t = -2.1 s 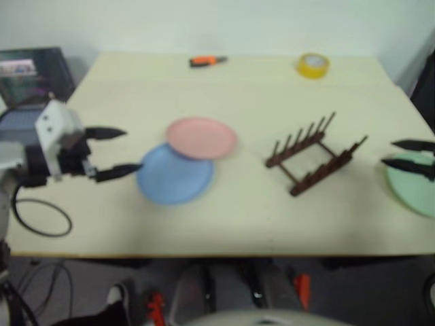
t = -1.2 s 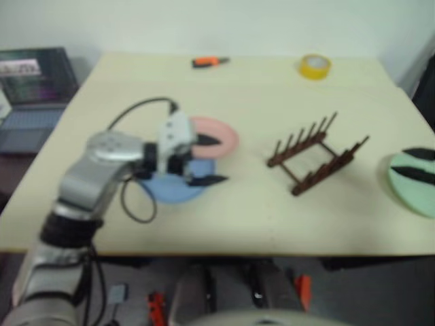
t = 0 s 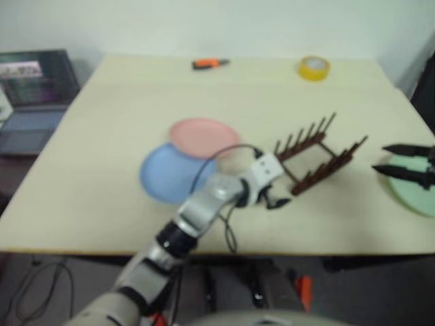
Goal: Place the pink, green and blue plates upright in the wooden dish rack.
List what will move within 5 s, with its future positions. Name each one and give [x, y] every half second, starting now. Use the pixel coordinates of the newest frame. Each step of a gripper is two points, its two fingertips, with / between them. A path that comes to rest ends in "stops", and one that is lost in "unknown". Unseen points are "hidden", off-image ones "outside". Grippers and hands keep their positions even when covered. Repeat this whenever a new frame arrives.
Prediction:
wooden dish rack: [315, 159] [315, 159] [316, 159] [318, 158] [316, 154] [323, 164] [319, 164] [319, 164] [319, 164] [319, 164] [317, 161]
left gripper: [292, 200]/[279, 166] [305, 202]/[291, 169] [310, 197]/[299, 173] [299, 185]/[294, 177] [287, 178]/[284, 171] [289, 185]/[286, 176] [284, 187]/[281, 169] [280, 186]/[276, 162] [287, 201]/[285, 192] [286, 200]/[283, 194] [288, 194]/[285, 188]
right gripper: [371, 167]/[381, 148] [375, 168]/[386, 149] [378, 167]/[390, 148] [379, 166]/[393, 147] [379, 167]/[392, 148] [380, 167]/[395, 149] [376, 168]/[391, 150] [373, 181]/[386, 165] [363, 196]/[373, 194] [349, 200]/[353, 198] [343, 189]/[347, 187]

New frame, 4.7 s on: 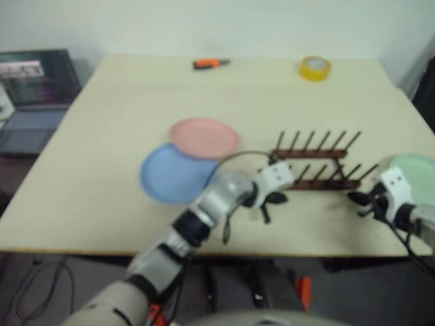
wooden dish rack: [319, 164] [315, 159] [311, 152] [309, 145] [310, 144] [309, 142] [307, 139] [305, 133] stops
left gripper: [288, 200]/[285, 194] [288, 189]/[285, 184] [286, 179]/[283, 175] [280, 170]/[278, 165] [278, 170]/[275, 166] [281, 171]/[278, 167] [281, 165]/[278, 161] [278, 159]/[276, 155] [275, 158]/[273, 153] [274, 158]/[269, 147] [241, 113]/[222, 86]
right gripper: [347, 195]/[351, 192] [341, 186]/[345, 183] [334, 176]/[338, 173] [331, 169]/[335, 166] [337, 173]/[341, 171] [340, 170]/[344, 168] [336, 162]/[340, 160] [331, 157]/[335, 155] [331, 160]/[335, 158] [346, 169]/[354, 162] [355, 172]/[379, 150]

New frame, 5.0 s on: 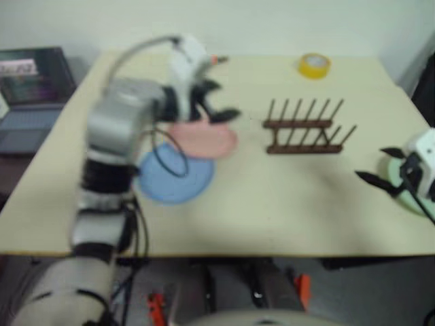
pink plate: [203, 138] [203, 138] [203, 138] [202, 136] [200, 139] [198, 140] [193, 136] [177, 128] [182, 101] [211, 82] [218, 79]
blue plate: [177, 173] [177, 173] [177, 173] [177, 173] [176, 169] [175, 168] [176, 172] [184, 180] [187, 184] stops
left gripper: [241, 113]/[222, 86] [201, 118]/[181, 102] [186, 124]/[166, 113] [184, 129]/[169, 124] [180, 128]/[172, 128] [177, 124]/[172, 125] [171, 118]/[167, 119] [155, 107]/[151, 108] [161, 69]/[157, 70] [193, 41]/[190, 40] [203, 35]/[199, 34]
right gripper: [355, 172]/[379, 150] [334, 174]/[357, 151] [326, 177]/[348, 153] [326, 180]/[347, 157] [325, 181]/[346, 159] [322, 180]/[343, 158] [317, 176]/[338, 152] [305, 167]/[325, 140] [261, 150]/[278, 116] [220, 146]/[233, 109] [209, 136]/[216, 120]

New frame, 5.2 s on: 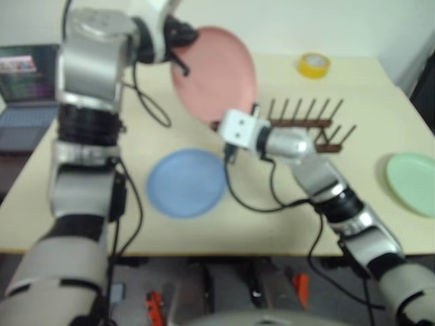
pink plate: [214, 78] [207, 75] [209, 58] [292, 5] [360, 18] [364, 46] [365, 54] [364, 62] [360, 71] [356, 79] [351, 87]
left gripper: [198, 34]/[195, 33] [190, 33]/[187, 31] [182, 28]/[163, 0] [154, 60]/[131, 28] [189, 109]/[175, 74] [192, 114]/[180, 80] [189, 117]/[178, 82] [187, 120]/[175, 85] [184, 125]/[172, 90] [181, 126]/[169, 91] [178, 125]/[165, 90]
right gripper: [209, 127]/[213, 124] [205, 124]/[208, 121] [203, 105]/[206, 101] [289, 25]/[294, 22] [374, 11]/[378, 10] [380, 32]/[384, 30] [380, 43]/[384, 41] [379, 53]/[383, 51] [375, 62]/[379, 60] [370, 69]/[374, 67] [362, 78]/[367, 76]

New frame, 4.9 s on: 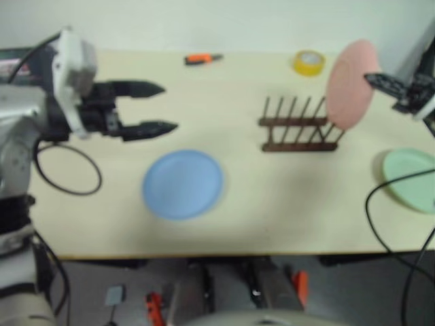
pink plate: [352, 85] [346, 97] [348, 103] [352, 106] [356, 109] [357, 110] [359, 112] [360, 112] stops
left gripper: [179, 126]/[167, 90] [173, 123]/[159, 88] [178, 122]/[165, 86] [186, 121]/[173, 85] [211, 128]/[199, 92] [250, 154]/[240, 119] [281, 172]/[273, 139] [287, 176]/[278, 142] [292, 180]/[284, 146] stops
right gripper: [364, 76]/[368, 74] [358, 87]/[362, 85] [366, 92]/[373, 91] [377, 97]/[388, 95] [397, 105]/[413, 105] [402, 127]/[422, 122] [399, 139]/[421, 130] [393, 161]/[414, 153] [386, 182]/[407, 176] [384, 195]/[398, 193] [392, 189]/[399, 189]

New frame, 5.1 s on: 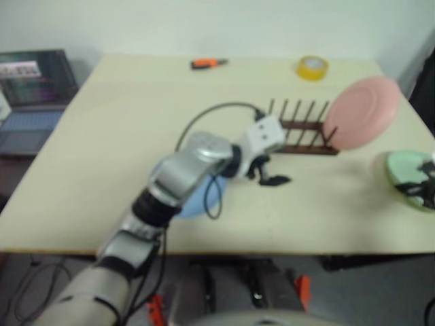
green plate: [423, 181] hidden hidden hidden hidden [338, 50] [340, 61] [339, 74] [333, 82] [332, 88] [331, 93]
left gripper: [292, 179]/[283, 146] [297, 164]/[286, 134] [286, 148]/[274, 119] [273, 139]/[259, 112] [261, 138]/[244, 112] [249, 137]/[230, 112] [246, 137]/[227, 113] stops
right gripper: [394, 187]/[400, 187] outside outside outside outside [360, 35]/[364, 33] [360, 46]/[365, 44] [357, 60]/[362, 59] [348, 69]/[352, 68] [344, 76]/[348, 75] [342, 81]/[347, 79]

